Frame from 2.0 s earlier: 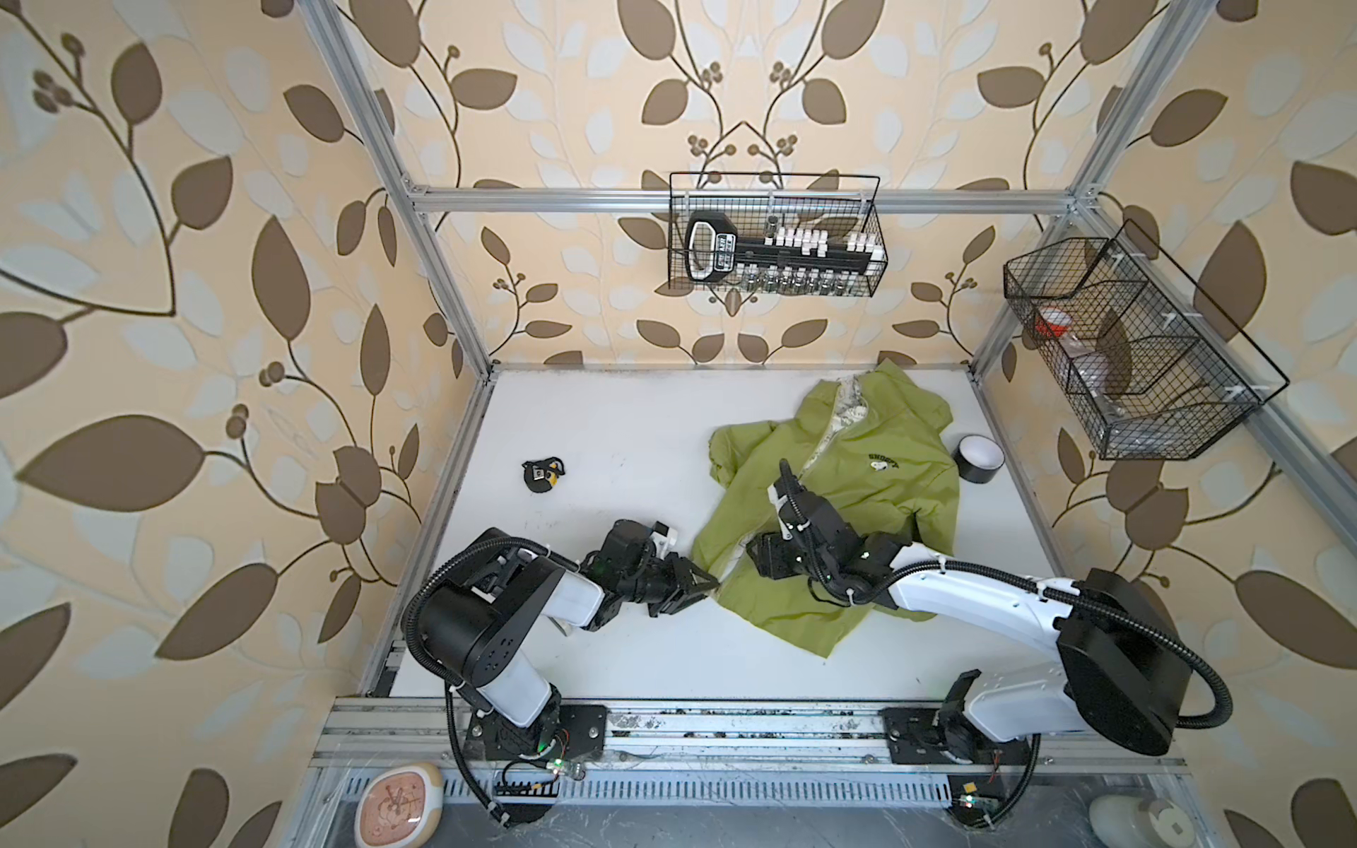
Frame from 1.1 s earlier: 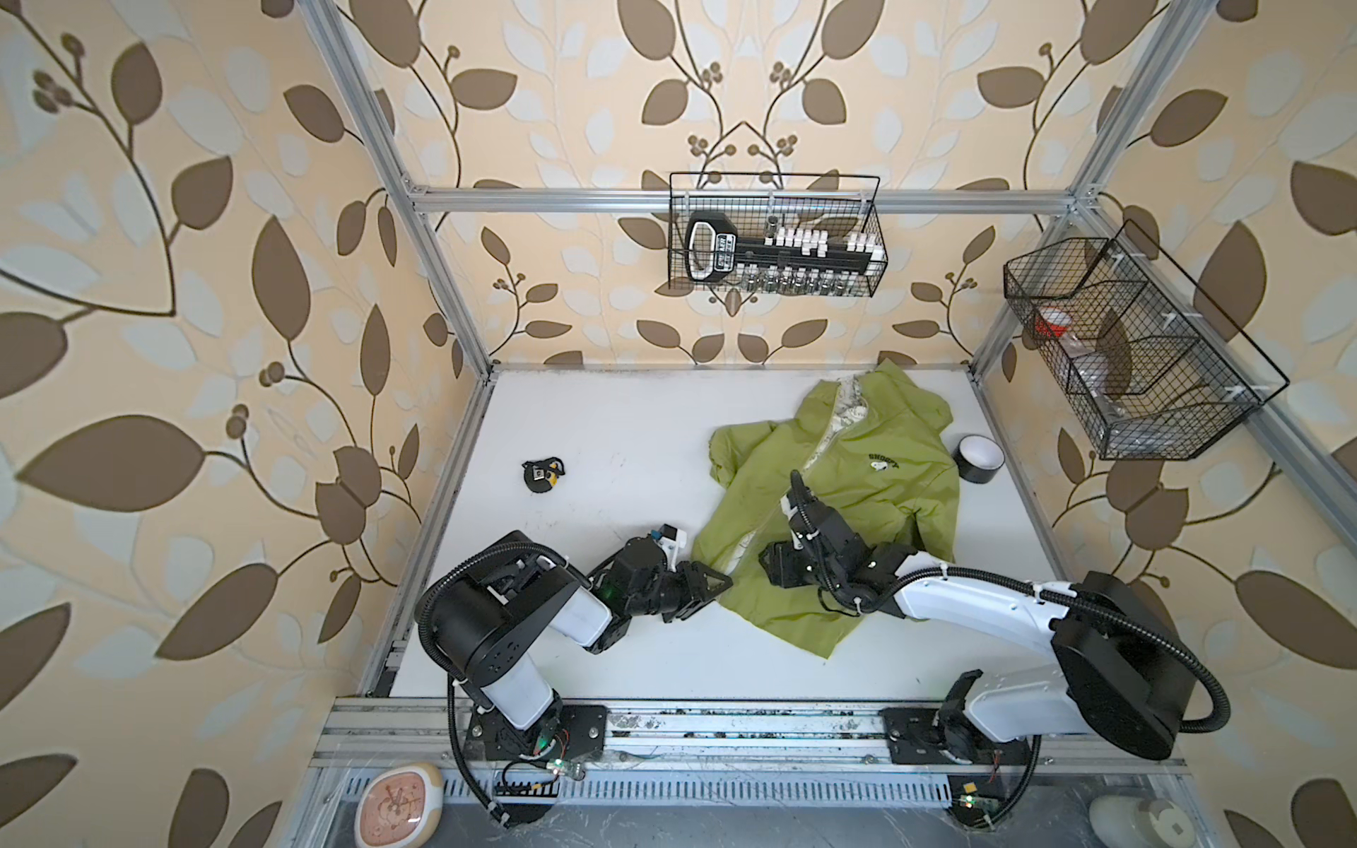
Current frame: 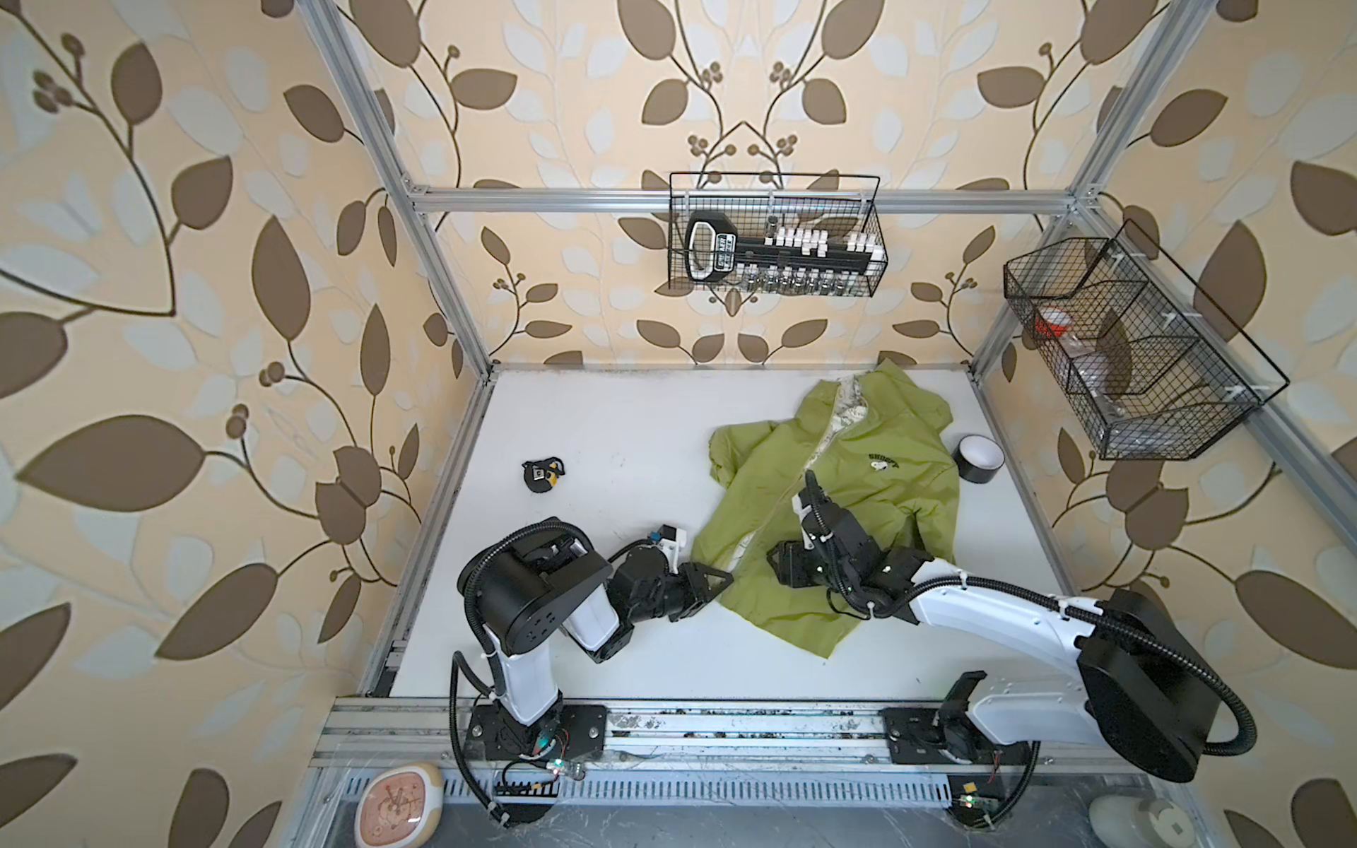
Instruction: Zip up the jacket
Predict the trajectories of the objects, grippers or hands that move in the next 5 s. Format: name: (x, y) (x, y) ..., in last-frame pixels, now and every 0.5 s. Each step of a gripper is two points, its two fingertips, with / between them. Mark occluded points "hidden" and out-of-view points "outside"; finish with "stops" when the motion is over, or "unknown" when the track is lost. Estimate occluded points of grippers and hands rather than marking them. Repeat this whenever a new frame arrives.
robot's left gripper: (722, 586)/(730, 579) (720, 584)/(727, 578) (717, 583)/(724, 576) (718, 580)/(721, 577) (730, 573)/(730, 572) (752, 562)/(753, 561) (770, 551)/(770, 551) stops

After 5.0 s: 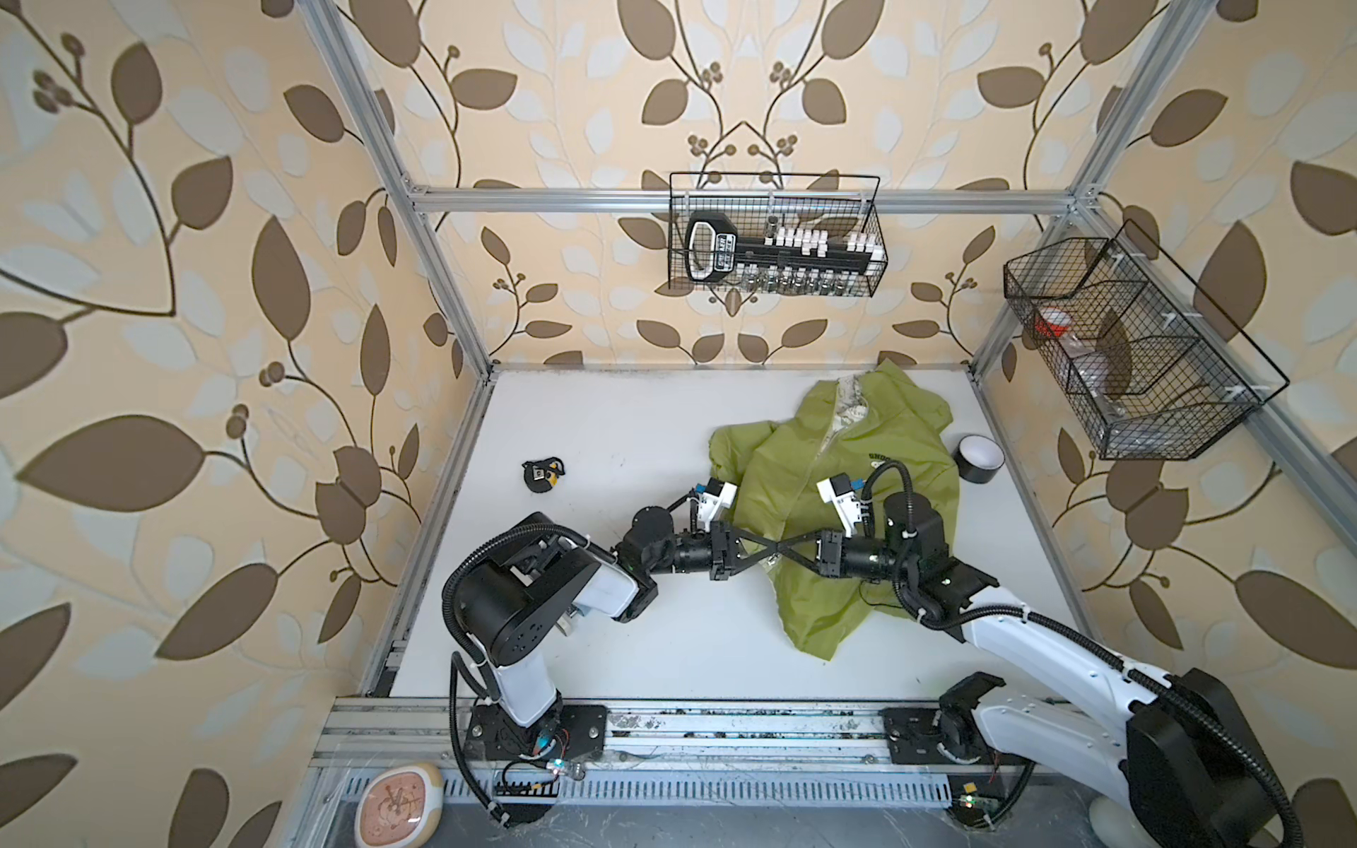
robot's left gripper: (777, 549)/(777, 549) (777, 549)/(777, 549) (776, 550)/(779, 543) (763, 555)/(767, 548) (763, 575)/(770, 567) (771, 579)/(781, 576) (766, 583)/(776, 581) (769, 579)/(777, 578) (773, 576)/(773, 576) stops

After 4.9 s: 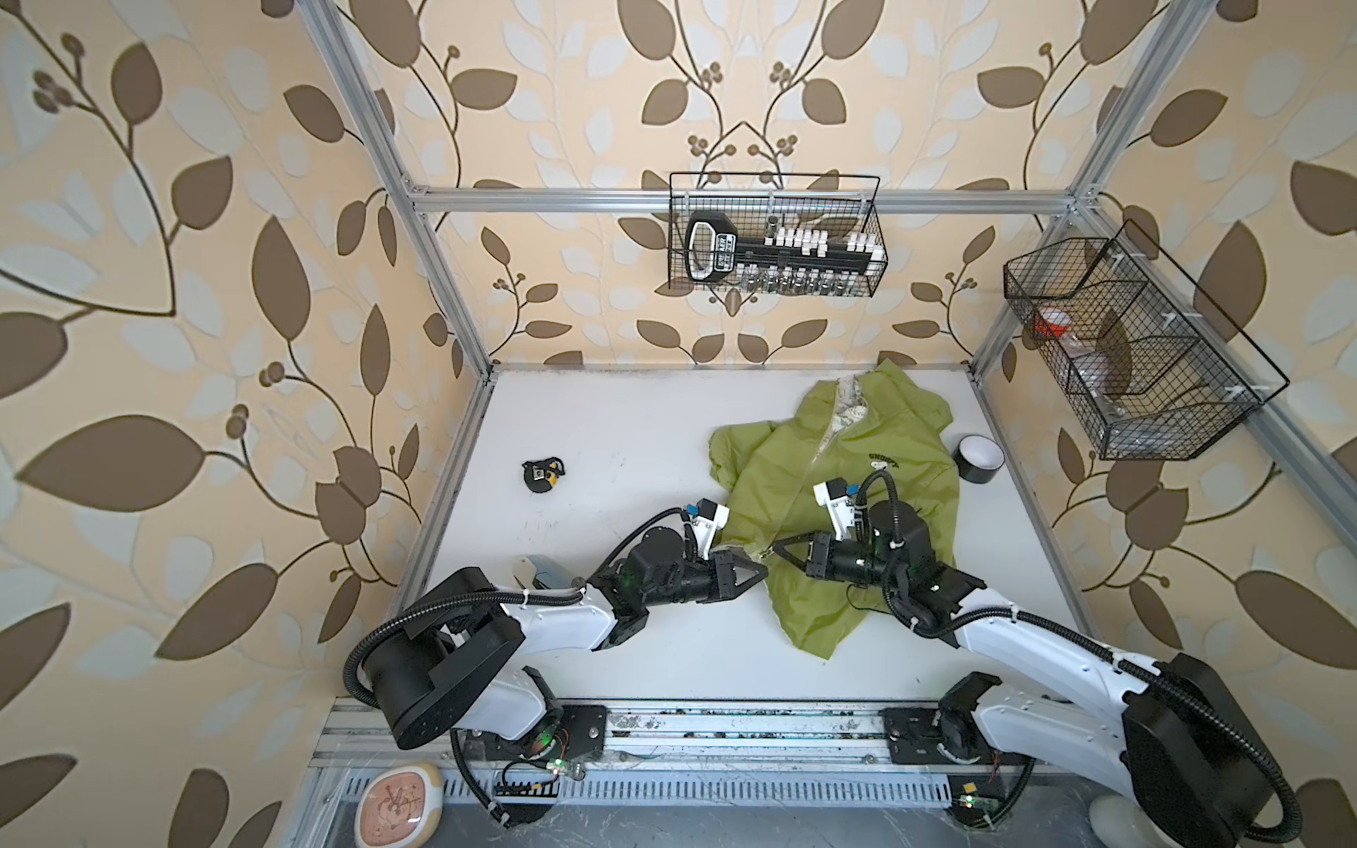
green zip-up jacket: (840, 498) (840, 498) (840, 498) (840, 498) (839, 498) (837, 498) (835, 498) (831, 499) (803, 508) (773, 508) (741, 490)
robot's left gripper: (764, 570)/(765, 570) (761, 572)/(762, 571) (749, 571)/(765, 567) (756, 568)/(763, 564) (755, 564)/(756, 564) (743, 557)/(744, 556) (727, 552)/(728, 552) (714, 541)/(716, 540) (679, 496)/(680, 496) (624, 461)/(626, 461) (641, 404)/(643, 403)
robot's right gripper: (775, 546)/(775, 546) (774, 546)/(775, 546) (772, 546)/(772, 546) (770, 546)/(770, 547) (770, 546)/(771, 546) (769, 546)/(769, 546) (764, 534)/(765, 534) (757, 513)/(758, 514) (750, 467)/(771, 473) (841, 503)/(866, 518) (782, 546)/(798, 556)

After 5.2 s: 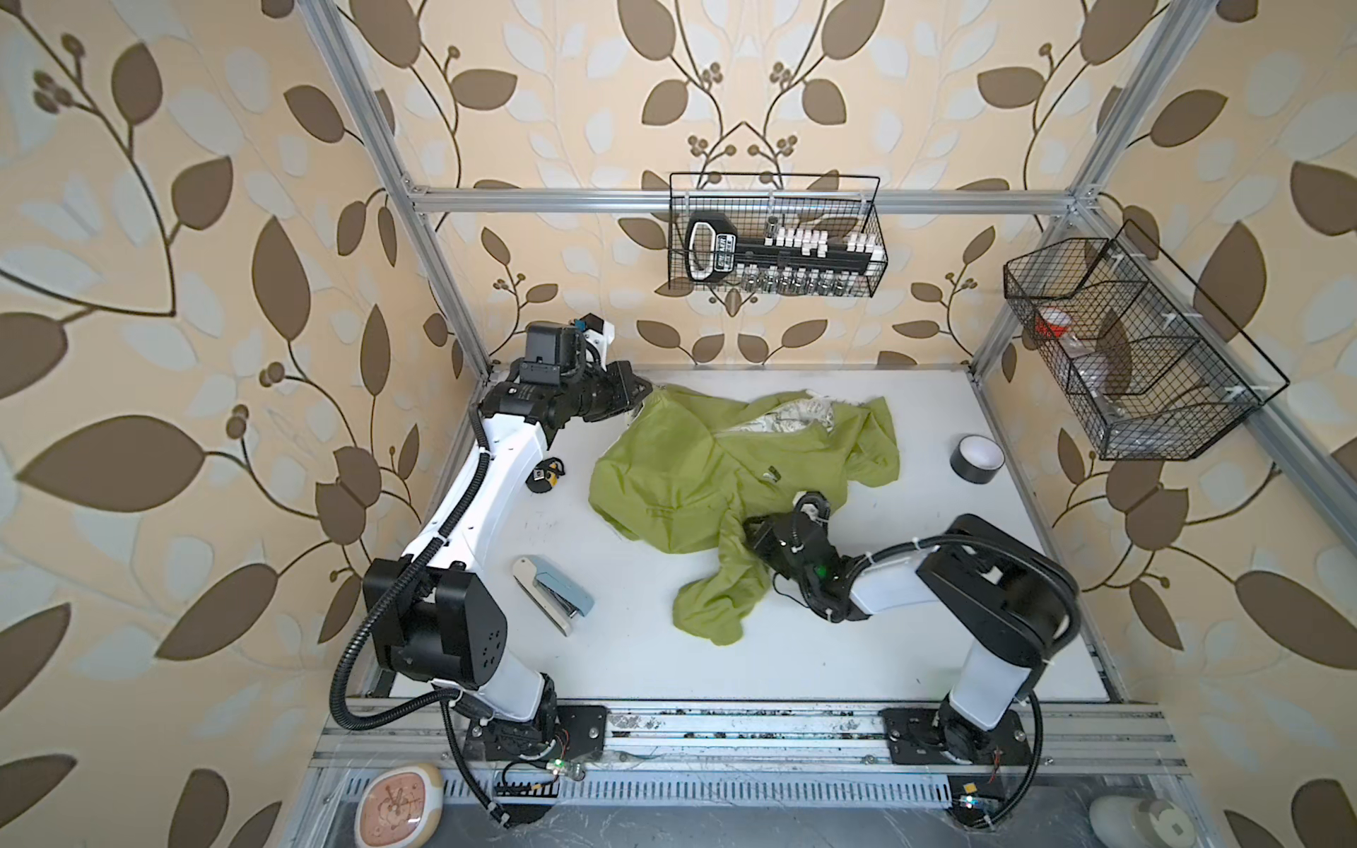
green zip-up jacket: (729, 481) (721, 471) (726, 475) (731, 479) (736, 483) (744, 497) (752, 511) (759, 522) stops
robot's left gripper: (649, 388)/(651, 387) (639, 422)/(640, 421) (628, 456)/(630, 455) (629, 465)/(631, 464) (621, 470)/(623, 470) (616, 463)/(618, 462) (635, 455)/(637, 454) (647, 451)/(648, 450) (657, 449)/(658, 449) stops
robot's right gripper: (747, 522)/(759, 534) (773, 471)/(794, 492) (843, 401)/(886, 424) (836, 443)/(864, 459) (893, 467)/(894, 468) (961, 532)/(963, 535) (934, 511)/(968, 540) (890, 477)/(916, 495) (724, 458)/(740, 465) (692, 447)/(700, 456) (679, 449)/(687, 460)

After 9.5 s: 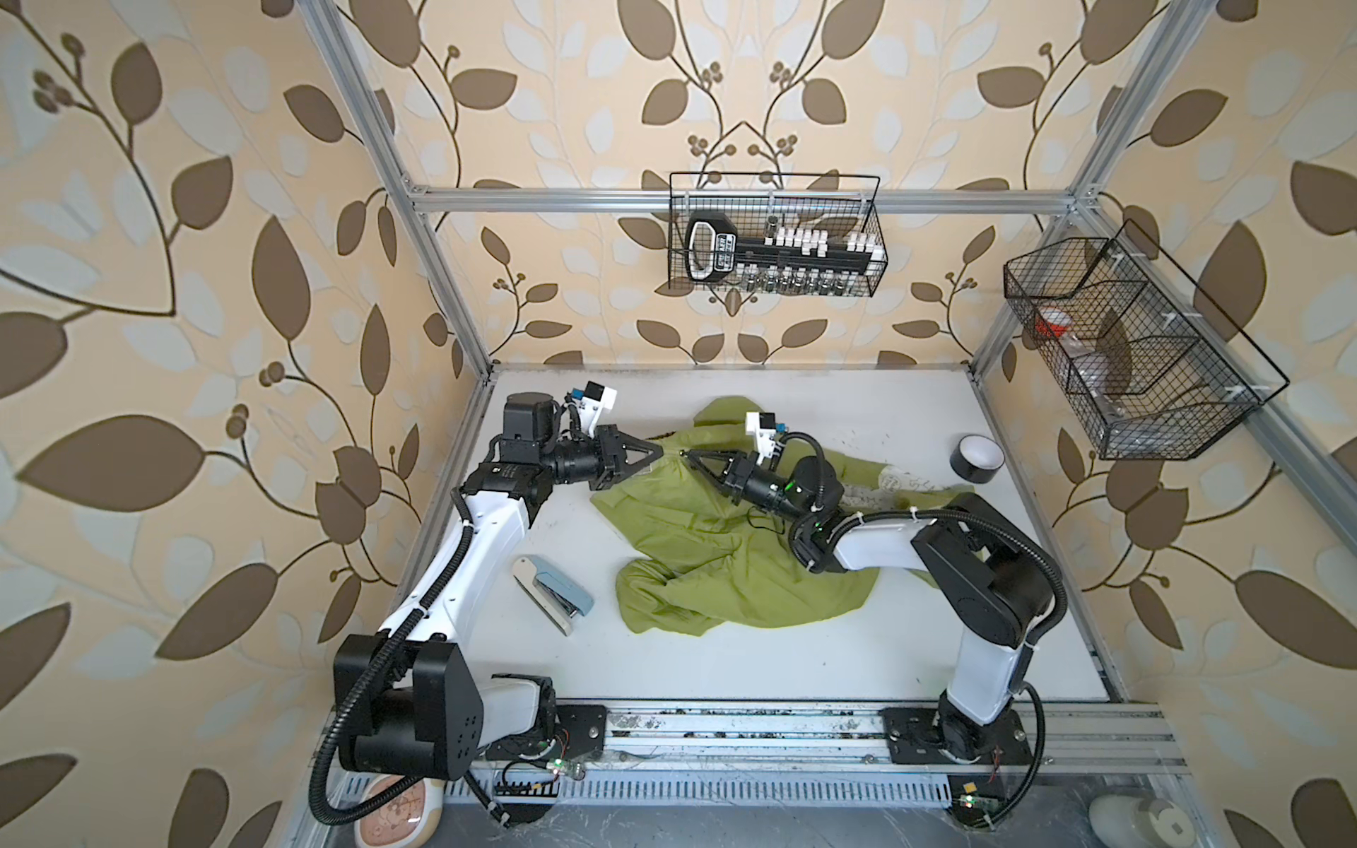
robot's left gripper: (661, 452)/(662, 452) (657, 458)/(658, 458) (648, 463)/(649, 462) (629, 464)/(631, 463) (620, 458)/(621, 458) stops
robot's right gripper: (690, 454)/(690, 455) (702, 459)/(703, 460) (712, 467)/(713, 467) (712, 466)/(713, 467) (713, 466)/(714, 466) (718, 461)/(720, 462) (728, 459)/(730, 460) (739, 458)/(741, 458) (748, 461)/(750, 462) (757, 462)/(758, 462) (763, 462)/(764, 463)

